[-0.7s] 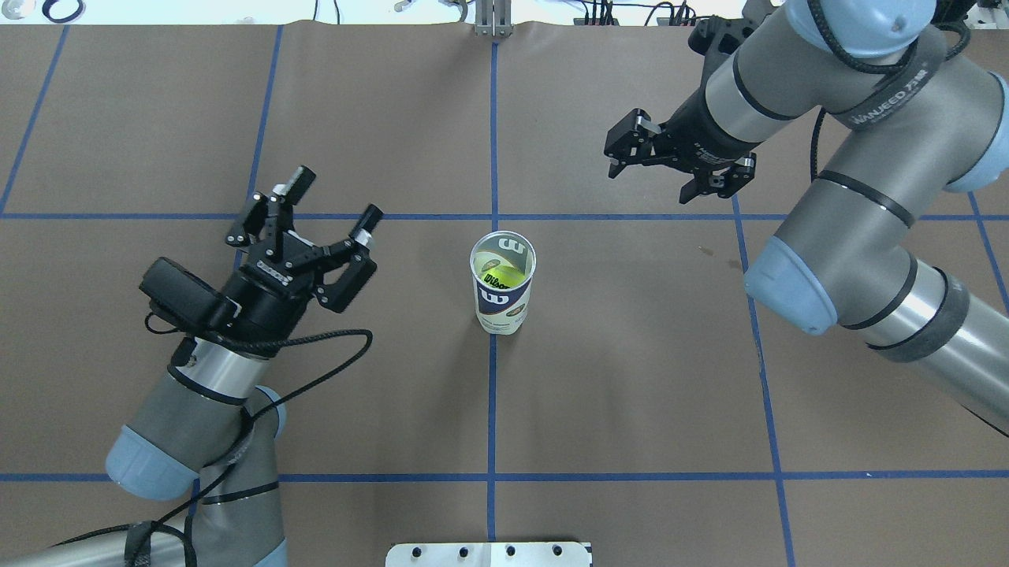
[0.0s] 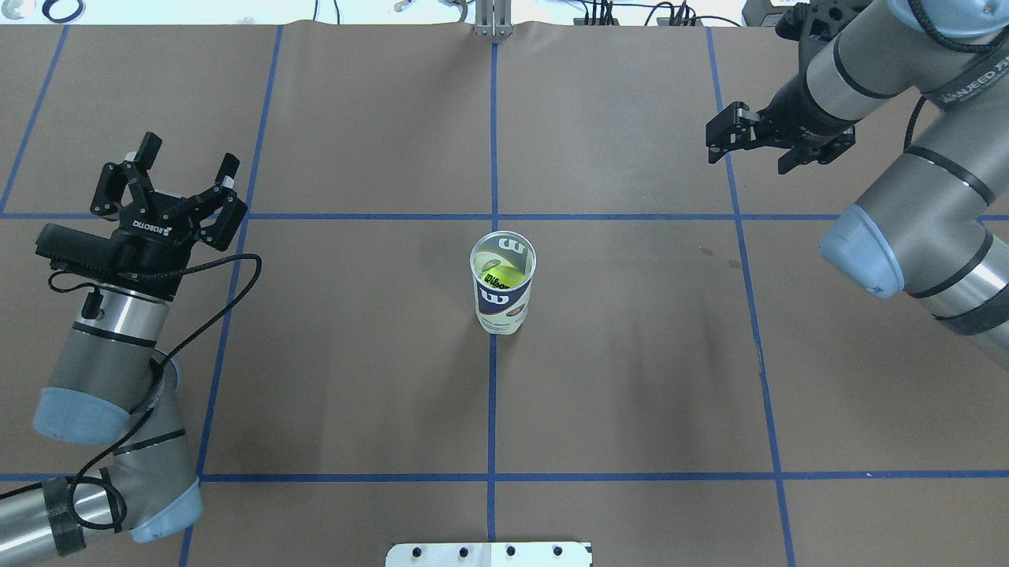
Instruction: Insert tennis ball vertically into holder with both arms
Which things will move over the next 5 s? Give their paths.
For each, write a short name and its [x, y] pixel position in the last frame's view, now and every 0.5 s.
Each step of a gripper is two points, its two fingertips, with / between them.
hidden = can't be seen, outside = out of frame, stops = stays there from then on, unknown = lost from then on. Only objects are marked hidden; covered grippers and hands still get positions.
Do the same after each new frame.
robot's left gripper: [157, 136]/[231, 156] [149, 111]/[217, 136] [141, 51]/[204, 89] [67, 26]/[128, 57] outside/[39, 86] outside outside outside outside outside outside
robot's right gripper: [710, 159]/[773, 168] [718, 158]/[782, 166] [721, 158]/[784, 166] [747, 149]/[810, 152] [807, 148]/[870, 146] [892, 160]/[954, 155] [954, 170]/outside [1001, 176]/outside stops

